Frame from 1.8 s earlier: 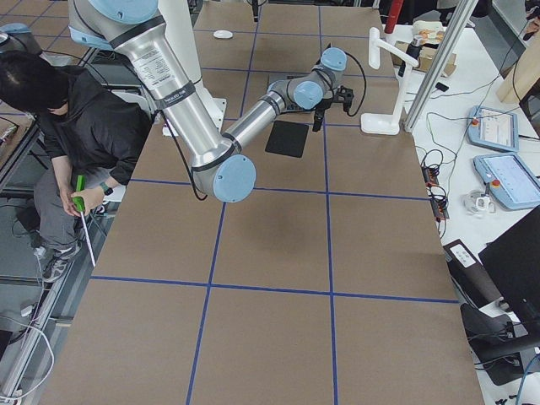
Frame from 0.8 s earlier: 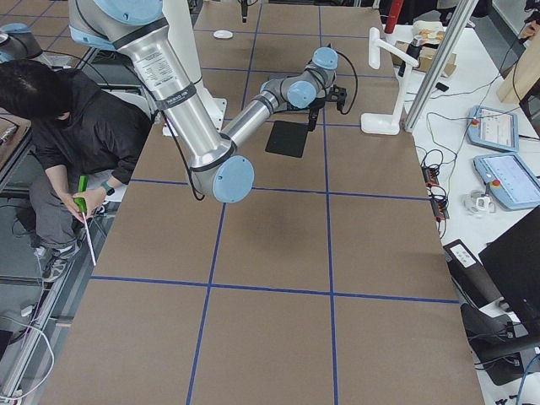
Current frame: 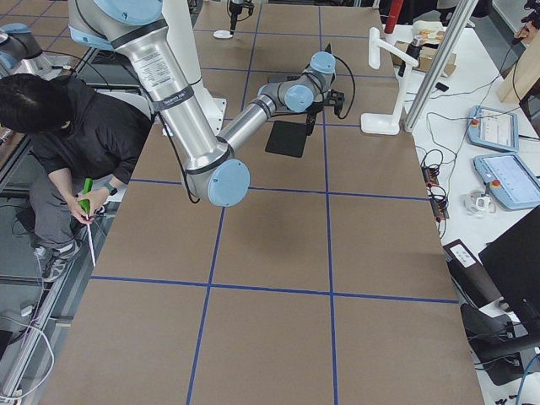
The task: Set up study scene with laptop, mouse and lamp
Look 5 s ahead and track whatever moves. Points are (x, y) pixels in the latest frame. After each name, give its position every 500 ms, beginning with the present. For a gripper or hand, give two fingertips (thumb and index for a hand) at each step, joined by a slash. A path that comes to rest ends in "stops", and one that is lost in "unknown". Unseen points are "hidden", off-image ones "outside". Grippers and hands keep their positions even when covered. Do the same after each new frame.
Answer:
white computer mouse: (223, 35) (223, 35) (223, 35) (223, 35) (223, 35) (223, 35) (223, 35) (223, 35) (223, 42) (223, 49) (223, 56)
human hand on the left: (85, 214)/(89, 223) (87, 215)/(90, 224) (88, 216)/(91, 224) (89, 218)/(92, 225) (89, 219)/(91, 227) (88, 221)/(90, 228) (87, 222)/(89, 229) (87, 224)/(88, 230) (79, 224)/(80, 231) (71, 225)/(72, 232) (63, 226)/(64, 234)
robot's left gripper: (232, 26)/(231, 34) (229, 26)/(227, 34) (227, 25)/(225, 33) (226, 26)/(223, 34) (225, 28)/(221, 36) (224, 29)/(220, 37) (223, 29)/(219, 37) (220, 32)/(218, 37) (219, 32)/(217, 36) (214, 35)/(212, 38) (216, 52)/(216, 56)

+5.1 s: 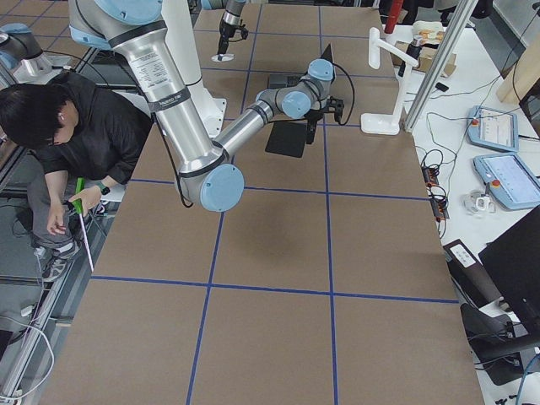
white computer mouse: (223, 57) (239, 76) (258, 95) (279, 115) (288, 124) (289, 125) (289, 127) (289, 129) stops
robot's left gripper: (218, 56)/(219, 60) (234, 77)/(236, 82) (250, 95)/(253, 100) (274, 114)/(277, 121) (284, 124)/(285, 131) (284, 122)/(285, 130) (286, 123)/(286, 132) (285, 125)/(286, 134) (284, 125)/(284, 136) (285, 122)/(285, 136) (287, 105)/(288, 118)
robot's right gripper: (310, 127)/(309, 144) (317, 151)/(318, 169) (312, 183)/(313, 203) (301, 224)/(303, 247) (298, 232)/(299, 256) (298, 233)/(299, 257) (298, 233)/(299, 257) (298, 233)/(299, 257) (298, 233)/(298, 257) (298, 233)/(299, 258) (299, 237)/(299, 262)

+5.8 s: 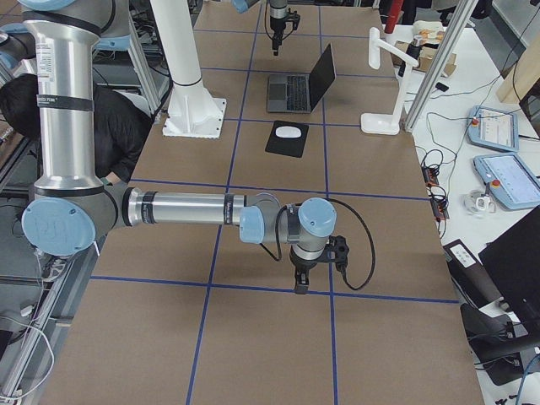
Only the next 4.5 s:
robot's left gripper: (280, 45)/(276, 55) (296, 11)/(291, 19) outside outside outside outside stops
robot's right gripper: (298, 260)/(298, 288) (299, 262)/(299, 292) (296, 266)/(295, 295) (290, 269)/(286, 298) (285, 267)/(279, 296) (287, 268)/(281, 297) (291, 267)/(284, 296) (293, 259)/(286, 287) stops

